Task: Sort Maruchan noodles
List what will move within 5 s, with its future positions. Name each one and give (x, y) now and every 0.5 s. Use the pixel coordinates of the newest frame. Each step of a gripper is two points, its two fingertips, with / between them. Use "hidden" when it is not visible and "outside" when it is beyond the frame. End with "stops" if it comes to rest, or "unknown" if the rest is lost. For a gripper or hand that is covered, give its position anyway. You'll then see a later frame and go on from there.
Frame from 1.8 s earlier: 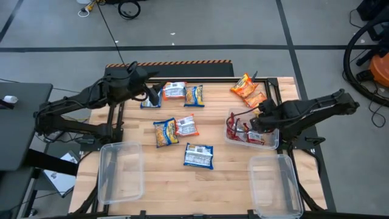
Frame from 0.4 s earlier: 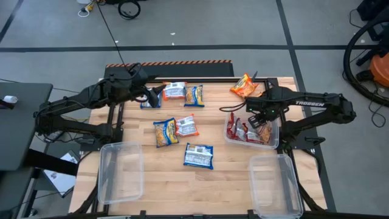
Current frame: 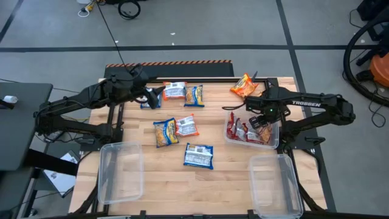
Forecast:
robot's left gripper: (158, 77)/(165, 86) (157, 77)/(165, 86) (157, 77)/(165, 86) (157, 76)/(165, 85) (156, 79)/(164, 88) (156, 79)/(164, 88) (156, 79)/(164, 88) (156, 78)/(164, 87) (150, 75)/(158, 85) (158, 86)/(164, 96) (162, 93)/(160, 105)
robot's right gripper: (265, 126)/(270, 124) (265, 120)/(265, 120) (263, 130)/(266, 128) (241, 127)/(247, 125) (246, 132)/(251, 130) (248, 132)/(254, 131) (245, 132)/(250, 131) (250, 129)/(250, 129) (253, 128)/(255, 128) (243, 111)/(249, 109) (208, 111)/(209, 104)

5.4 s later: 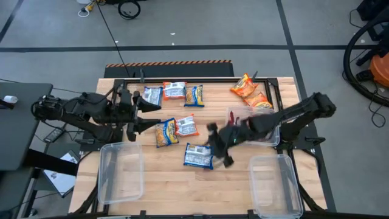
blue noodle packet with white label: (199, 156) (199, 156) (197, 157) (204, 158) (226, 159) (267, 163) (269, 173) (267, 173) (265, 167) (263, 163) (262, 173)
robot's left gripper: (161, 108)/(160, 120) (156, 129)/(158, 141) (160, 140)/(163, 152) (166, 137)/(169, 150) (163, 128)/(167, 140) (159, 126)/(163, 138) (159, 127)/(163, 139) (159, 135)/(162, 147) (157, 136)/(159, 149) (163, 125)/(165, 138) (169, 122)/(174, 133)
robot's right gripper: (206, 156)/(202, 148) (211, 164)/(208, 157) (213, 159)/(212, 152) (206, 158)/(206, 158) (223, 162)/(223, 162) (278, 165)/(278, 165) (277, 174)/(278, 174) (270, 177)/(270, 177) (268, 166)/(271, 165) (261, 157)/(265, 156) (261, 156)/(265, 155)

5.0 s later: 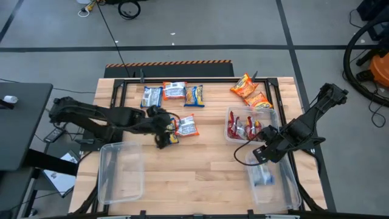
blue noodle packet with white label: (262, 173) (263, 180) (263, 180) (263, 180) (263, 180) (262, 181) (262, 184) (262, 188) (261, 189) (259, 186) (257, 183)
robot's left gripper: (169, 122)/(174, 133) (172, 132)/(175, 143) (172, 133)/(175, 144) (167, 138)/(171, 150) (169, 140)/(175, 151) (170, 141)/(176, 151) (170, 140)/(176, 150) (170, 141)/(176, 151) (170, 142)/(176, 151) (170, 141)/(177, 151) (178, 139)/(184, 149)
robot's right gripper: (261, 156)/(265, 155) (268, 185)/(272, 182) (272, 191)/(276, 186) (269, 189)/(266, 182) (268, 187)/(263, 181) (268, 193)/(262, 189) (261, 192)/(259, 190) (272, 190)/(272, 190) (267, 196)/(261, 192) (263, 195)/(256, 190) (261, 183)/(261, 183)

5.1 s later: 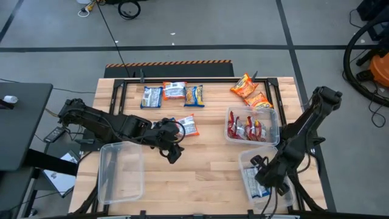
blue noodle packet with white label: (257, 182) (258, 183) (258, 184) (260, 191) (262, 197) (263, 200) stops
robot's left gripper: (178, 139)/(184, 149) (179, 141)/(184, 150) (178, 140)/(184, 150) (178, 140)/(183, 149) (179, 139)/(185, 148) (180, 138)/(185, 148) (181, 133)/(186, 143) (172, 127)/(179, 136) (161, 126)/(170, 128) (154, 124)/(164, 123) (154, 126)/(162, 125)
robot's right gripper: (262, 184)/(261, 184) (261, 191)/(256, 187) (262, 198)/(256, 193) (258, 192)/(258, 192) (266, 201)/(266, 201) (268, 206)/(267, 205) (271, 204)/(267, 202) (262, 182)/(259, 178) (250, 140)/(249, 135) (240, 125)/(240, 120) (232, 126)/(234, 121)

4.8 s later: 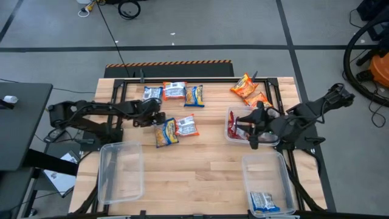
blue and yellow noodle packet: (166, 133) (170, 131) (174, 130) (182, 123) (190, 123) (191, 123) (220, 144) (257, 169) (268, 184) (264, 191) (262, 190)
robot's left gripper: (154, 125)/(162, 123) (160, 129)/(165, 129) (170, 130)/(170, 131) (180, 115)/(180, 115) (189, 117)/(189, 118) (190, 118)/(191, 120) (179, 101)/(181, 114) (176, 86)/(181, 97) (184, 88)/(190, 98) (184, 89)/(190, 98) (183, 93)/(190, 101)
robot's right gripper: (235, 125)/(236, 120) (228, 121)/(230, 117) (210, 124)/(211, 119) (194, 117)/(197, 109) (190, 120)/(191, 113) (192, 121)/(192, 121) (201, 130)/(201, 129) (267, 166)/(267, 166) (267, 176)/(267, 176) (263, 188)/(263, 187) (272, 194)/(269, 188)

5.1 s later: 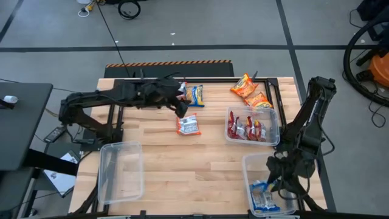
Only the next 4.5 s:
blue noodle packet with white label: (264, 201) (264, 201) (264, 201) (264, 200) (267, 200) (268, 196) (270, 195) (270, 194) (270, 191) (269, 190)
blue and yellow noodle packet: (261, 190) (257, 174) (257, 174) (258, 175) (261, 176) (261, 175) (263, 174) (264, 174) stops
clear plastic bin: (269, 184) (269, 184) (269, 184) (269, 184) (272, 184) (272, 180) (273, 179) (273, 178) stops
robot's left gripper: (184, 93)/(191, 100) (190, 95)/(197, 102) (188, 93)/(194, 101) (188, 93)/(195, 101) (189, 96)/(196, 104) (189, 97)/(195, 105) (190, 100)/(197, 107) (191, 102)/(198, 109) (191, 101)/(198, 108) (197, 104)/(204, 111)
robot's right gripper: (271, 192)/(268, 185) (266, 180)/(264, 172) (268, 184)/(265, 176) (262, 173)/(259, 166) (260, 170)/(255, 166) (258, 170)/(257, 170) (265, 171)/(265, 171) (266, 167)/(261, 162) (264, 166)/(262, 163) (270, 170)/(270, 170)

